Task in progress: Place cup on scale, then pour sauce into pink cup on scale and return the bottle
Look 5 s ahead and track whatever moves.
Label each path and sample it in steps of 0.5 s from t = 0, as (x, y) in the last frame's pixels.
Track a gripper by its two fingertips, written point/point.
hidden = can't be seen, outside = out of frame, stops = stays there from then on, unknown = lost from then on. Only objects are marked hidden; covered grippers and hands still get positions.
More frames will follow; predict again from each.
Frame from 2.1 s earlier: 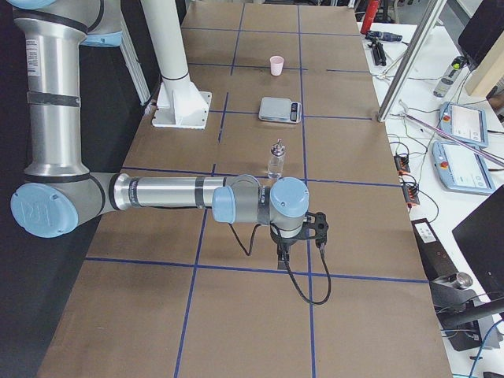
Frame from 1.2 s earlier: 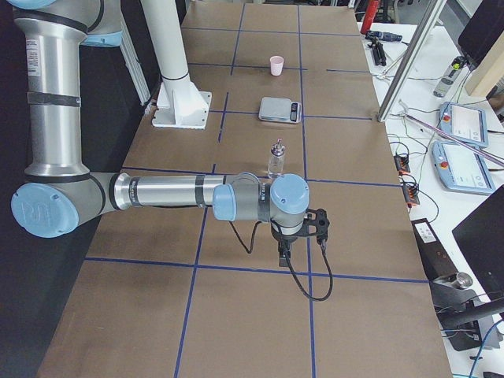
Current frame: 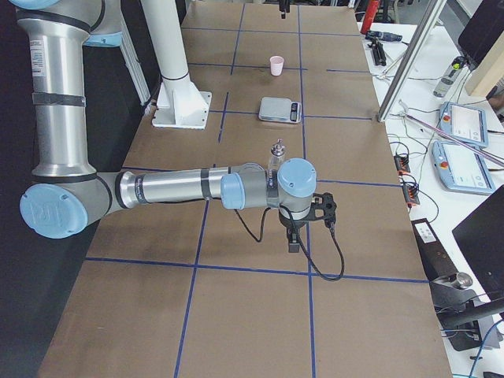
pink cup: (276, 65) (276, 65) (276, 65) (276, 65) (276, 65) (276, 65) (277, 65) (278, 65) (279, 65) (280, 77) hidden
robot's left gripper: (288, 12)/(284, 18) (279, 30)/(279, 36) (276, 48)/(277, 55) (276, 52)/(278, 60) (274, 55)/(275, 62) (274, 59)/(274, 62) (275, 61)/(275, 62) (276, 56)/(276, 56) (278, 60)/(279, 61) (281, 71)/(281, 71) (275, 84)/(275, 84)
robot's right gripper: (290, 219)/(292, 246) (291, 219)/(293, 247) (292, 218)/(295, 245) (294, 216)/(297, 244) (295, 216)/(298, 243) (296, 216)/(299, 243) (296, 216)/(299, 243) (297, 210)/(300, 237) (296, 197)/(296, 222) (290, 173)/(288, 196) (287, 164)/(285, 187)

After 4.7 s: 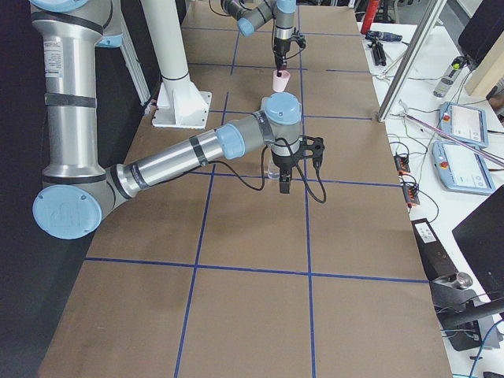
pink cup: (280, 81) hidden hidden hidden (279, 99) stops
robot's left gripper: (278, 76)/(279, 77) (275, 87)/(275, 87) (278, 92)/(278, 93) (277, 93)/(278, 94) (276, 87)/(280, 95) (279, 70)/(284, 78) (281, 50)/(287, 55) (284, 45)/(289, 50) (286, 44)/(290, 49) (286, 44)/(291, 49) (288, 39)/(291, 45)
robot's right gripper: (288, 168)/(286, 191) (287, 164)/(285, 187) (287, 163)/(285, 186) (283, 159)/(280, 182) (277, 146)/(273, 168) (269, 135)/(265, 155) (259, 123)/(255, 141) (254, 131)/(252, 148) (254, 143)/(253, 161) (256, 152)/(256, 169) (258, 157)/(257, 173)

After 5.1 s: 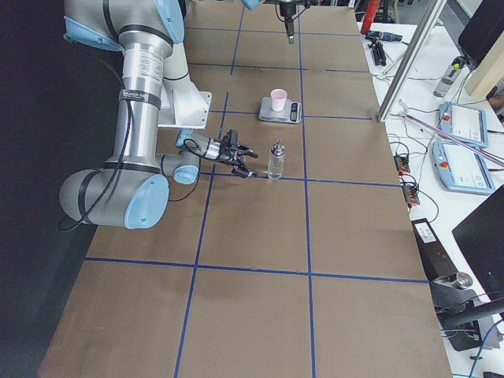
clear glass sauce bottle with metal spout: (276, 161) (276, 161) (276, 161) (276, 161) (276, 161) (277, 161) (277, 161) (281, 153) (286, 145) (290, 137) (293, 128)
robot's left gripper: (289, 38)/(291, 44) (294, 27)/(294, 34) (298, 16)/(296, 24) (299, 14)/(297, 23) (300, 13)/(298, 22) (300, 13)/(298, 22) (301, 12)/(299, 21) (301, 11)/(299, 21) (301, 10)/(299, 19) (301, 8)/(298, 17) (300, 7)/(296, 16)
robot's right gripper: (258, 158)/(258, 174) (258, 159)/(258, 175) (260, 155)/(261, 171) (267, 155)/(267, 170) (273, 159)/(273, 174) (277, 157)/(277, 172) (282, 158)/(282, 172) (286, 157)/(286, 168) (294, 144)/(296, 154) (295, 135)/(299, 144) (298, 129)/(302, 136)

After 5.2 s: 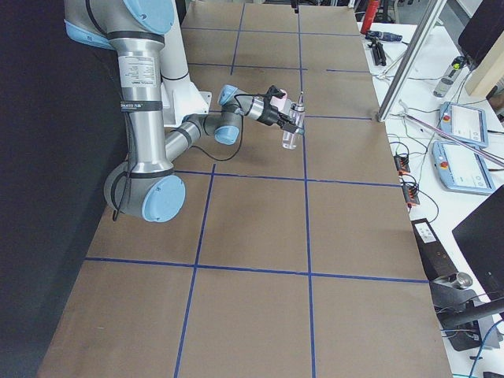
clear glass sauce bottle with metal spout: (294, 124) (295, 115) (295, 107) (293, 106) (291, 104) (290, 104) (290, 105) (289, 106) stops
robot's left gripper: (302, 3)/(297, 13) outside/(296, 4) outside outside outside/(293, 1) stops
robot's right gripper: (299, 127)/(303, 132) (303, 118)/(308, 121) (300, 113)/(304, 114) (294, 109)/(298, 108) (295, 109)/(299, 106) (298, 112)/(302, 106) (298, 112)/(302, 104) (294, 111)/(297, 102) (291, 112)/(294, 102) stops

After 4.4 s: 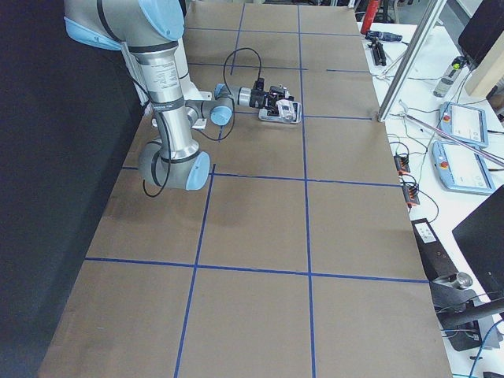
robot's right gripper: (292, 111)/(294, 100) (292, 111)/(294, 99) (292, 109)/(294, 97) (292, 109)/(294, 97) (292, 110)/(293, 98) (292, 109)/(293, 97) (291, 109)/(293, 99) (289, 109)/(291, 102) (287, 102)/(290, 101) (287, 102)/(289, 106) (290, 115)/(292, 121)

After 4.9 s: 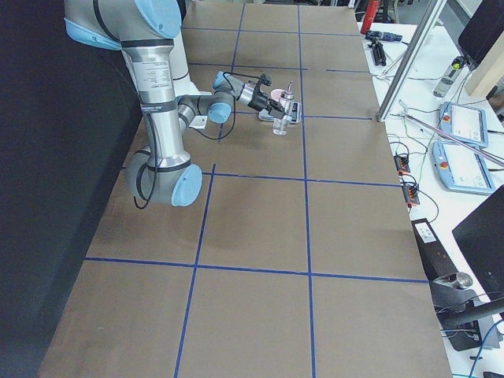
clear glass sauce bottle with metal spout: (283, 112) (284, 126) (285, 139) (286, 151) (285, 154) (285, 158) (284, 161) (282, 163) stops
robot's right gripper: (290, 114)/(292, 119) (294, 126)/(294, 133) (294, 139)/(292, 148) (295, 152)/(292, 161) (297, 161)/(293, 172) (296, 159)/(293, 170) (290, 159)/(288, 170) (289, 161)/(287, 172) stops

